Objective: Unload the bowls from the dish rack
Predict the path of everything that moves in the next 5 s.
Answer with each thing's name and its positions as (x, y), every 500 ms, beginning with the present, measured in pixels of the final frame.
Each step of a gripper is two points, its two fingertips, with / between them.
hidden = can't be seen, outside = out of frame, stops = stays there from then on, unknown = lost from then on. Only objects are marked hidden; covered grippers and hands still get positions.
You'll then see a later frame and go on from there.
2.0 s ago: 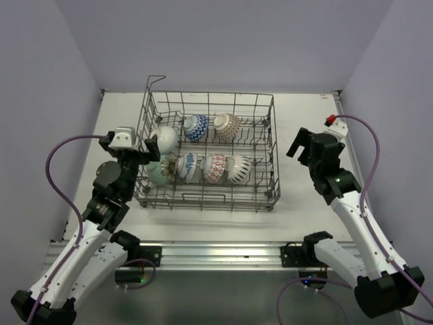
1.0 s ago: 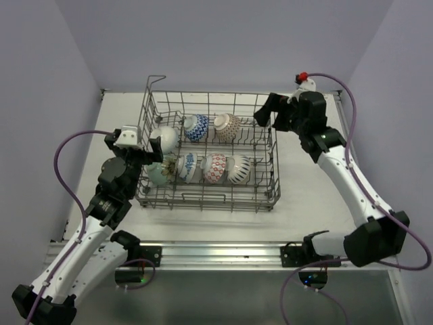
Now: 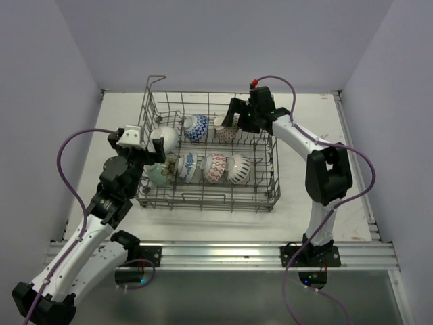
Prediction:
brown patterned bowl: (227, 127) (227, 127) (227, 127) (226, 127) (223, 123) (218, 116) (215, 116) (234, 110) (299, 109) (315, 132) (309, 131)
robot's right gripper: (223, 124)/(242, 129) (221, 122)/(240, 128) (220, 119)/(238, 126) (221, 120)/(235, 125) (220, 117)/(232, 122) (218, 113)/(221, 115) (213, 115)/(214, 115) (213, 104)/(213, 104) (292, 82)/(293, 83) (303, 126)/(305, 127) (299, 122)/(301, 123)

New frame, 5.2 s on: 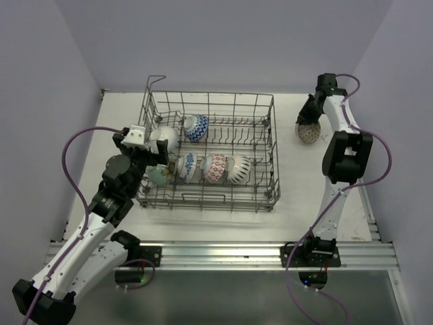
brown patterned bowl: (308, 131) (300, 127) (293, 121) stops
robot's left gripper: (139, 134)/(166, 139) (139, 134)/(166, 139) (139, 134)/(166, 139) (146, 134)/(172, 141) (146, 89)/(176, 97) (129, 122)/(154, 125) (141, 127)/(153, 128) (140, 127)/(150, 126) (138, 129)/(147, 127) stops
robot's right gripper: (298, 123)/(299, 124) (287, 119)/(297, 125) (282, 116)/(296, 124) (258, 108)/(276, 113) (262, 148)/(279, 149) (258, 150)/(273, 150) (255, 148)/(261, 148) (210, 124)/(222, 126) (193, 124)/(212, 127) (189, 127)/(208, 131) (190, 125)/(204, 129)

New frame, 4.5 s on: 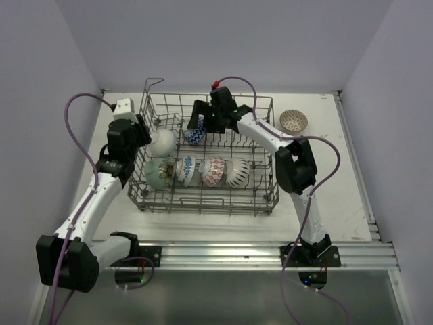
blue zigzag bowl with orange inside: (195, 131) (192, 130) (190, 128) (187, 126) (183, 121) (213, 114) (278, 108) (300, 111) (298, 116) (296, 120) (296, 119)
robot's left gripper: (138, 129)/(147, 127) (137, 129)/(145, 127) (136, 129)/(141, 129) (136, 130)/(139, 129) stops
robot's right gripper: (189, 127)/(208, 131) (190, 125)/(204, 129) (189, 123)/(195, 125) (186, 122)/(187, 122) (180, 116)/(181, 117) (198, 100)/(199, 100) (276, 90)/(277, 90) (288, 113)/(289, 113) (286, 110)/(287, 111) (281, 114)/(290, 117) (281, 103)/(294, 107)

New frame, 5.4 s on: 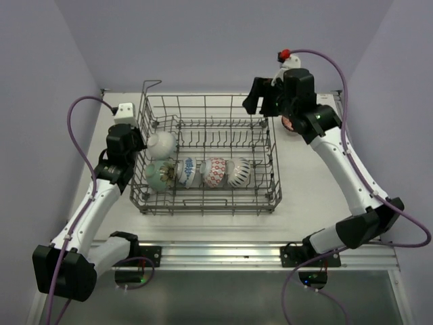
white bowl with dark stripes: (239, 172) (239, 172) (240, 172) (241, 173) (241, 173) (241, 174) (240, 173) (237, 171) (233, 171) (231, 169) (237, 147)
robot's right gripper: (246, 102)/(265, 103) (226, 162)/(242, 162) (234, 165)/(253, 166) (232, 173)/(252, 175) (234, 173)/(248, 175) (237, 171)/(250, 173) (240, 166)/(248, 168) (238, 164)/(243, 165) (232, 165)/(235, 166) (225, 168)/(226, 168) (224, 159)/(224, 160)

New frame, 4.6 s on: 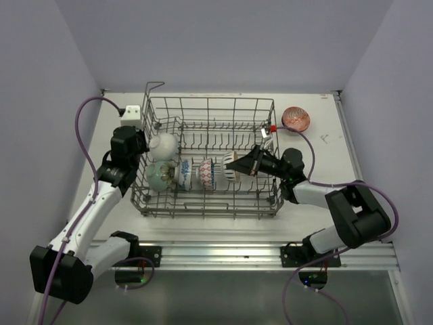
white bowl with dark stripes: (230, 167) (238, 142) (252, 122) (304, 134) (312, 144) (313, 143) (314, 125) (311, 125) (300, 119) (297, 118) (297, 118)
robot's right gripper: (226, 165)/(226, 165) (224, 155)/(224, 155) (247, 118)/(248, 118) (294, 125)/(295, 126) (298, 148)/(300, 149) (300, 135)/(302, 136) (301, 119)/(302, 119) (297, 113)/(298, 113) (284, 110)/(285, 110) (286, 112)/(287, 112) (281, 109)/(292, 112)

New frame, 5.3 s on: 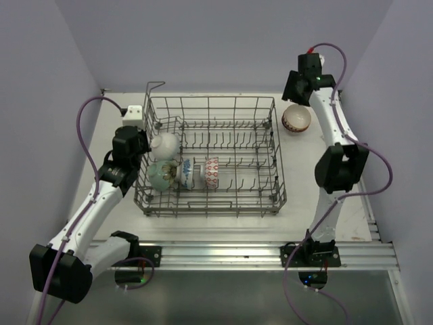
red diamond bowl with blue inside: (210, 173) (211, 173) (211, 173) (211, 173) (210, 171) (205, 151) (253, 116) (289, 111) (304, 112) (302, 113) (300, 114)
robot's right gripper: (286, 100)/(299, 103) (269, 130)/(279, 131) (224, 165)/(232, 166) (211, 167)/(218, 168) (207, 169)/(208, 169) (202, 149)/(202, 149) (245, 106)/(245, 106) (293, 102)/(293, 103) (293, 99)/(293, 99) (289, 109)/(291, 110) (284, 100)/(296, 104)

